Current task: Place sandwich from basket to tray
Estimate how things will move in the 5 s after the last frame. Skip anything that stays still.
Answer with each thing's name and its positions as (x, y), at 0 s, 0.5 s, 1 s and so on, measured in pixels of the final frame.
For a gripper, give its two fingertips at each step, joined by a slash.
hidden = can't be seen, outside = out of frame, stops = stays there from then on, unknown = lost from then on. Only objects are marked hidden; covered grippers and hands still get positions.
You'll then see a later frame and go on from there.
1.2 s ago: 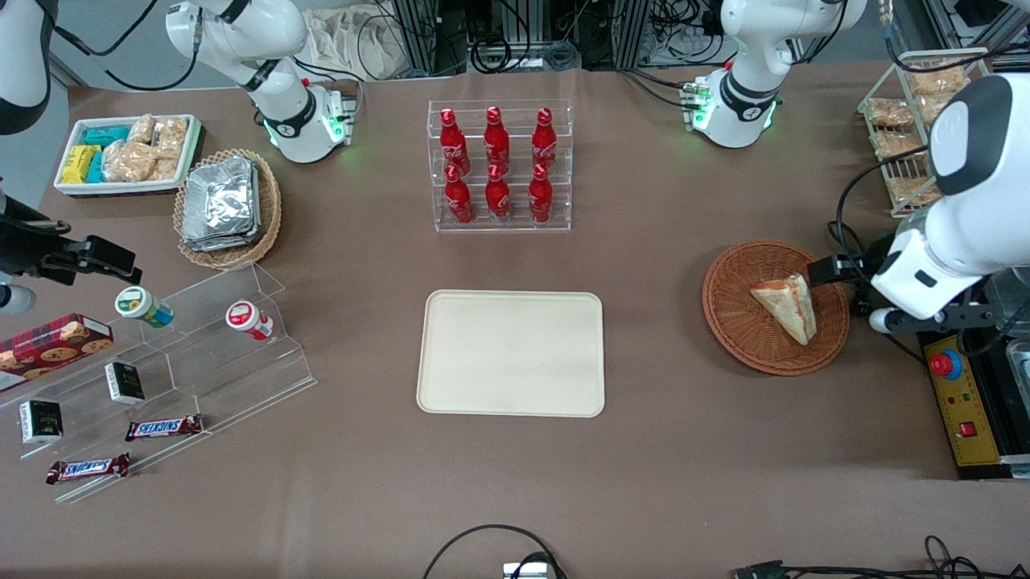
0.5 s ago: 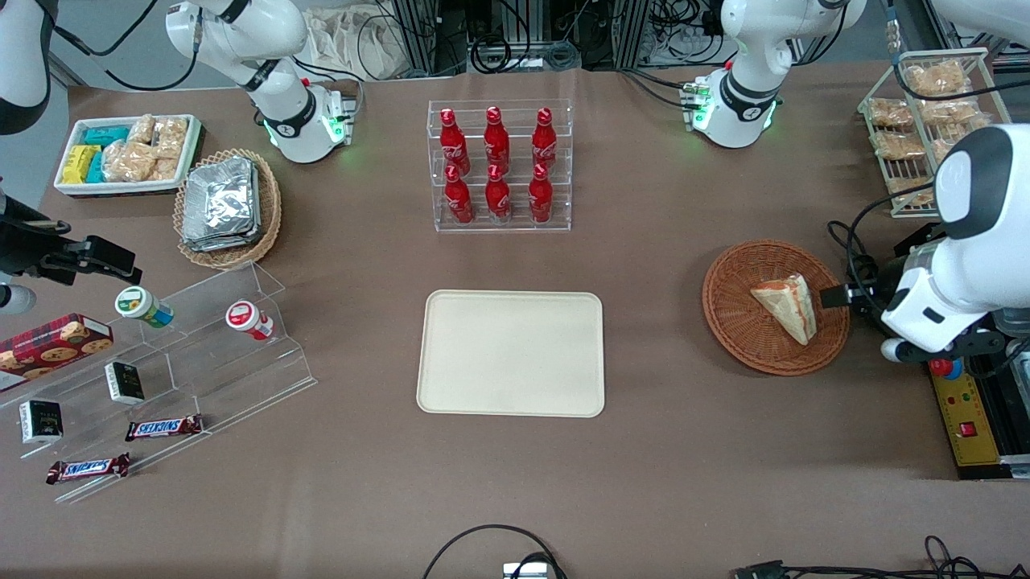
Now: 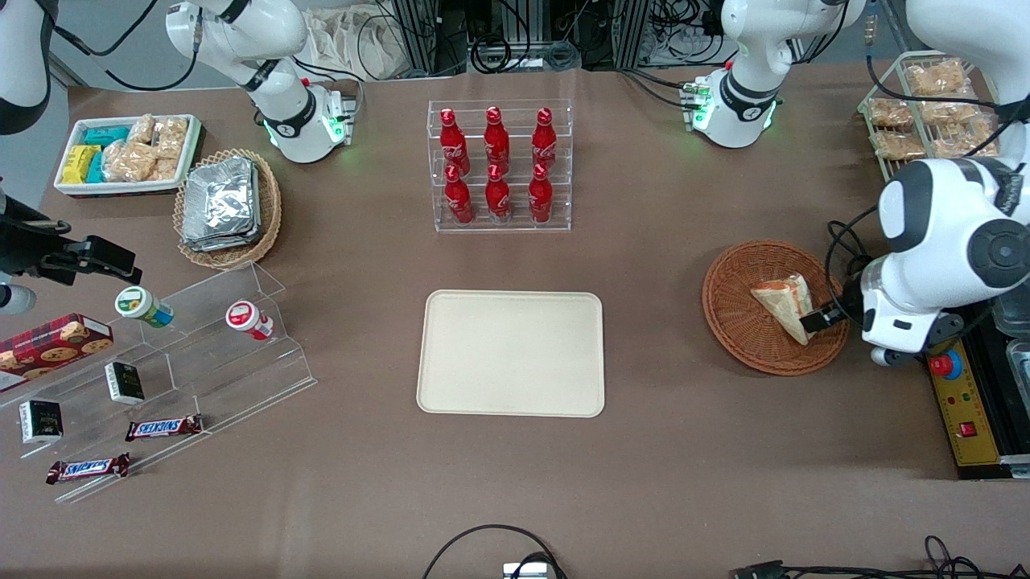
wrapped triangular sandwich: (789, 306) (789, 306) (789, 306) (789, 306) (792, 306) (769, 305) (740, 304) hidden hidden hidden hidden
gripper: (808, 322)/(851, 298) (782, 306)/(817, 279) (781, 304)/(814, 276) (779, 307)/(808, 279) (782, 302)/(793, 291) (809, 294)/(817, 290) (715, 287)/(725, 285) (611, 323)/(620, 323) (581, 336)/(589, 336) (572, 334)/(596, 335) (585, 317)/(632, 316)

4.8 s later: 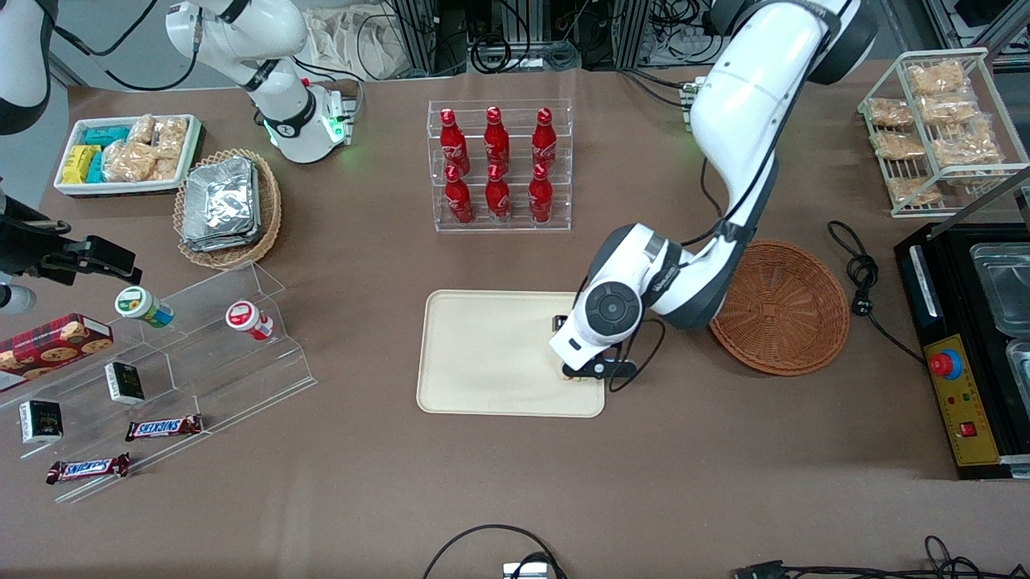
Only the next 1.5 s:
gripper: (570, 328)/(613, 328) (634, 287)/(686, 284) (740, 245)/(796, 244) (829, 271)/(889, 262)

